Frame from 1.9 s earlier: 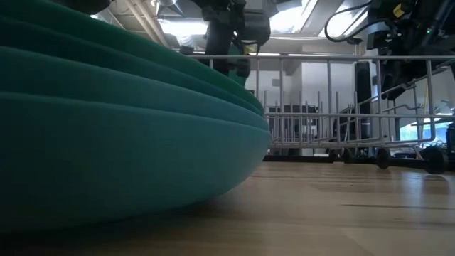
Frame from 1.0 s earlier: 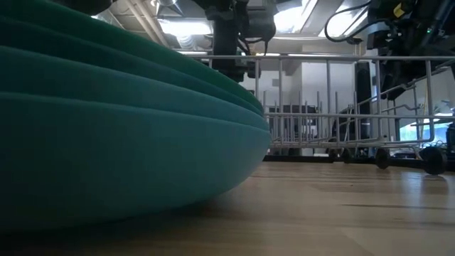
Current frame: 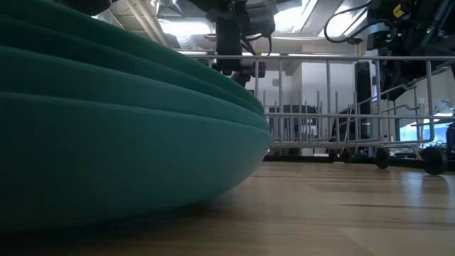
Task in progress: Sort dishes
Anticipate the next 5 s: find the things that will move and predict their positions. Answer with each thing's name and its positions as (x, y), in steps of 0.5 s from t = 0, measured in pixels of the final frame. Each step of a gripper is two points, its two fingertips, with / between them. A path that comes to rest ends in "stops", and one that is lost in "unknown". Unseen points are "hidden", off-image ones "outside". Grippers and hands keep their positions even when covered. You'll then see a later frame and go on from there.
left gripper: (221, 101)/(227, 101) (221, 97)/(228, 97) (220, 91)/(229, 91) (220, 93)/(229, 93) (220, 94)/(229, 94) (220, 94)/(229, 94) (220, 94)/(230, 94) (220, 94)/(232, 94) (218, 95)/(235, 95) (213, 95)/(243, 95) (210, 95)/(248, 95)
right gripper: (384, 97)/(391, 100) (384, 97)/(391, 100) (384, 97)/(391, 100) (378, 92)/(385, 93) (374, 84)/(382, 90) stops

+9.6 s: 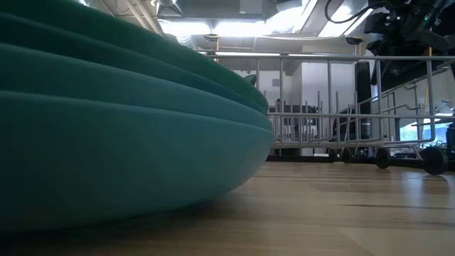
green plate: (119, 81) (123, 79) (126, 78) (134, 73) (148, 63) (149, 61) (149, 61) (150, 60) (156, 55) (157, 55) (166, 50)
dark teal plate: (118, 106) (120, 105) (122, 104) (125, 100) (131, 92) (131, 92) (131, 92) (131, 92) (135, 90) stops
light teal plate: (119, 127) (121, 126) (123, 125) (126, 122) (130, 114) (130, 114) (130, 114) (130, 114) (134, 112) stops
light teal plate: (119, 158) (121, 158) (122, 158) (124, 157) (128, 155) (128, 155) (128, 155) (128, 155) (132, 154) stops
right gripper: (373, 83)/(382, 88) (373, 83)/(382, 88) (373, 83)/(382, 88) (370, 78)/(382, 83) (364, 65)/(381, 70) outside outside (323, 17)/(347, 11) (284, 63)/(297, 65) outside (291, 47)/(337, 54)

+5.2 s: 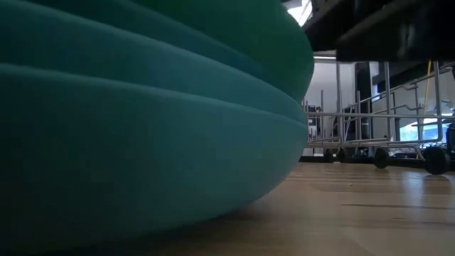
green plate: (172, 46) (175, 45) (177, 43) (178, 43) (178, 43) (179, 39) (192, 32) (191, 27) (181, 23) (171, 21) (171, 9)
dark teal plate: (139, 87) (140, 87) (141, 87) (141, 87) (141, 87) (144, 86) (153, 80) (161, 75) (161, 75) (156, 79) (156, 79)
light teal plate: (137, 111) (138, 111) (139, 110) (139, 110) (139, 110) (141, 110) (149, 105) (156, 101) (156, 101) (152, 104) (152, 104)
light teal plate: (134, 154) (135, 154) (136, 154) (136, 154) (136, 154) (137, 154) (144, 151) stops
right gripper: (291, 47)/(337, 54) (299, 57)/(331, 79) (306, 66)/(326, 103) (309, 65)/(314, 116) (311, 64)/(306, 118) (309, 85)/(304, 107) (318, 87)/(317, 104) (318, 84)/(320, 102) (307, 74)/(316, 91) (301, 77)/(310, 92) (276, 44)/(283, 53)

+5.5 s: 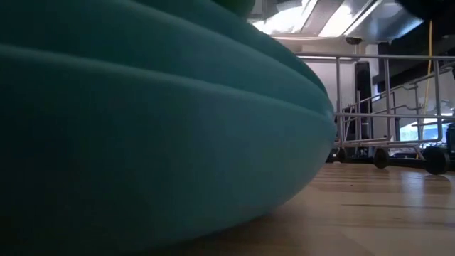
green plate: (192, 0) hidden hidden (231, 0) hidden (349, 92) stops
right gripper: outside outside outside outside outside outside outside (326, 11)/(336, 11) (337, 48)/(350, 47) (343, 76)/(356, 76) (351, 87)/(357, 90)

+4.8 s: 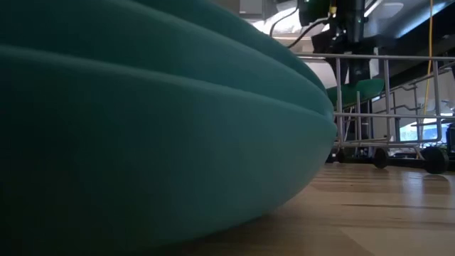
green plate: (349, 92) (347, 94) (342, 93) (330, 75) (298, 35) (284, 12) (285, 26) (298, 43) (310, 55) (309, 55) (303, 58)
right gripper: (342, 85)/(353, 87) (352, 93)/(357, 92) (347, 94)/(352, 92) (336, 70)/(339, 71) (305, 22)/(309, 22) outside (293, 1)/(296, 3) (305, 20)/(307, 22) (317, 38)/(317, 41) (315, 37)/(316, 39) (305, 41)/(306, 43)

